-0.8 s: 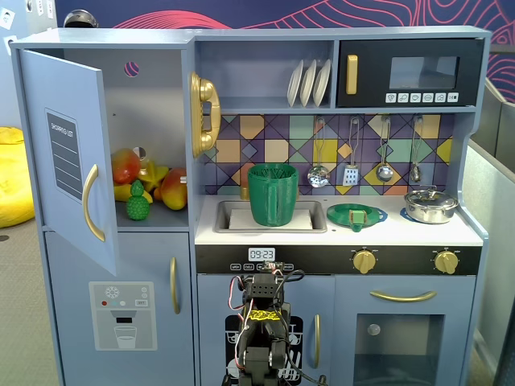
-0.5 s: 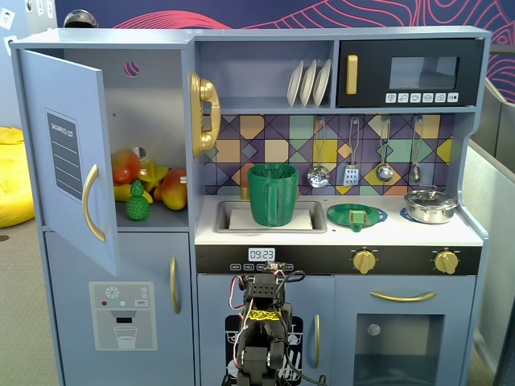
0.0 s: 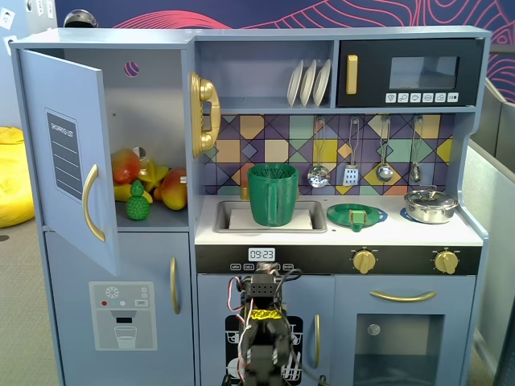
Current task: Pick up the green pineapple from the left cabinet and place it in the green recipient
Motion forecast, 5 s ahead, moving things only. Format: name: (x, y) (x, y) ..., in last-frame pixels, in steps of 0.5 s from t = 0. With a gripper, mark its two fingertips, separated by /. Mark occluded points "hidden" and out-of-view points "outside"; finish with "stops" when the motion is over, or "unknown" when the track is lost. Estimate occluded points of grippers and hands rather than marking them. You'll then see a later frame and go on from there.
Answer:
green toy pineapple: (138, 202) (138, 202) (138, 202) (138, 202) (138, 202) (138, 202) (138, 201) (132, 200) (130, 199) (141, 197) (192, 184)
gripper: (269, 343)/(269, 343) (214, 276)/(214, 275) (177, 224)/(176, 209) (160, 211)/(160, 193) (159, 204)/(157, 188) (159, 198)/(157, 182) (151, 197)/(149, 181) (143, 197)/(141, 182) (138, 193)/(137, 185) (143, 193)/(140, 187) (202, 174)/(199, 169)

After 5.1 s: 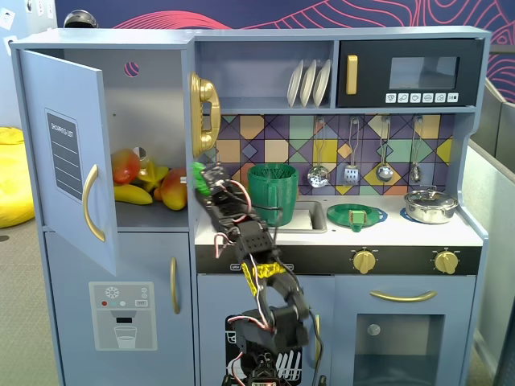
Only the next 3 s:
green toy pineapple: (204, 181) hidden (266, 135) hidden hidden hidden hidden
gripper: (212, 173)/(209, 167) (259, 169)/(258, 162) (275, 131)/(275, 125) (283, 140)/(282, 134) (282, 139)/(283, 116) (276, 156)/(275, 135) (271, 288)/(272, 278)

